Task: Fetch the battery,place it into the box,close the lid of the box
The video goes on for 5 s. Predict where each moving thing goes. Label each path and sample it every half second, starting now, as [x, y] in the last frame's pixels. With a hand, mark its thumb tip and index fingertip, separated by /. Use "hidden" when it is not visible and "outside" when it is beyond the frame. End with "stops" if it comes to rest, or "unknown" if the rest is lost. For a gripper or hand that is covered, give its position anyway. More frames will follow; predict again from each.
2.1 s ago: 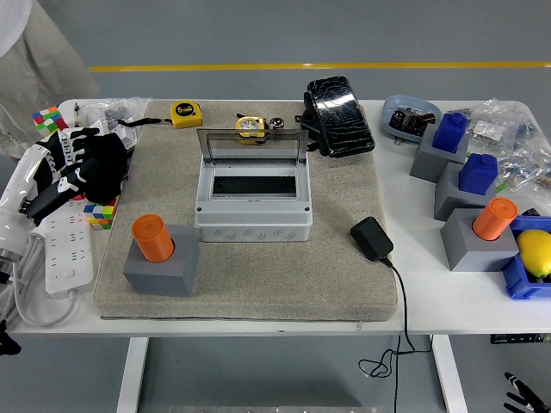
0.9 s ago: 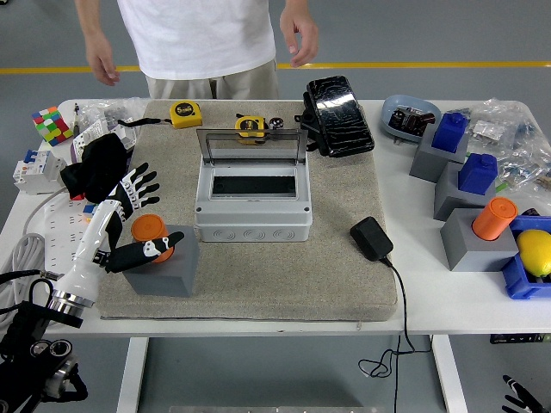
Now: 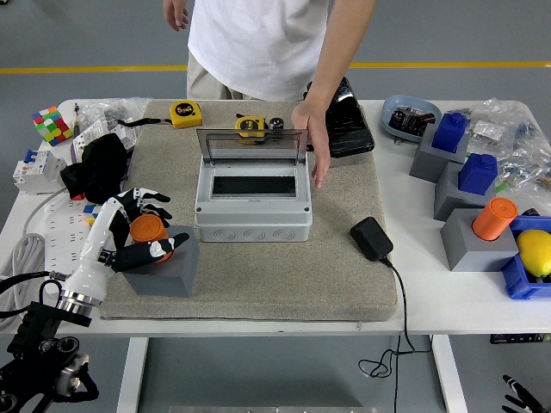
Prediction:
orange cylindrical battery: [152, 238] [149, 238] [153, 231] [189, 187] [208, 176] [235, 182] [250, 182] [253, 183] [263, 185] [275, 186] [279, 186]
left robot hand: [188, 236]/[170, 200] [191, 230]/[168, 220] [195, 216]/[173, 216] [226, 197]/[215, 176] [249, 193]/[245, 168] [277, 202]/[277, 176] [289, 203]/[293, 175] [288, 199]/[299, 173] [293, 198]/[312, 164] [305, 200]/[328, 148] [289, 156]/[291, 98]
human hand (image left) on the left: [184, 26]/[177, 31] [184, 26]/[178, 30] [182, 31]/[176, 35] [185, 34]/[178, 39] [182, 35]/[176, 40] [183, 37]/[177, 41] [181, 38]/[175, 42] [181, 38]/[175, 43] [182, 39]/[176, 44] stops

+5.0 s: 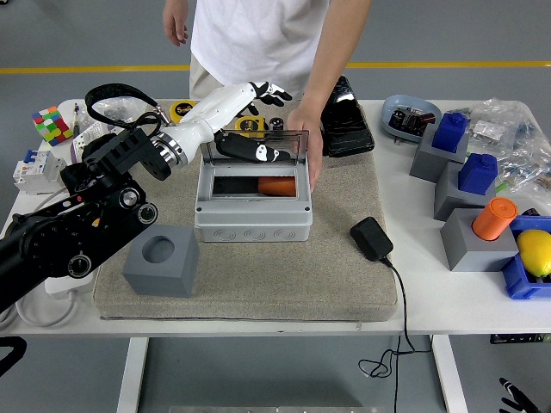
tinted transparent box lid: [253, 146] [253, 148] [252, 166] [253, 179] stops
left robot hand: [289, 156]/[291, 98] [285, 147]/[277, 124] [272, 181]/[264, 156] [228, 148]/[226, 130] [176, 114]/[176, 98] [138, 102]/[134, 87] [132, 98]/[128, 86] [131, 105]/[128, 93] [131, 119]/[126, 109] [133, 113]/[126, 104] [134, 110]/[127, 101]
right robot hand: [500, 379]/[502, 399] [501, 379]/[503, 399] [503, 378]/[505, 398] [505, 376]/[507, 395] [506, 373]/[508, 392] [508, 370]/[509, 389] [508, 368]/[509, 387] [507, 371]/[508, 390] [505, 381]/[506, 401] [503, 375]/[503, 395] [505, 372]/[505, 392]
human hand (image left) on the left: [184, 41]/[178, 46] [183, 43]/[177, 47] [183, 44]/[177, 48] [170, 37]/[165, 41] [109, 81]/[103, 86] [41, 146]/[34, 153] outside outside outside outside outside
human hand (image right) on the right: [295, 151]/[312, 190] [295, 151]/[312, 190] [296, 151]/[311, 189] [295, 147]/[317, 177] outside outside outside outside outside outside outside

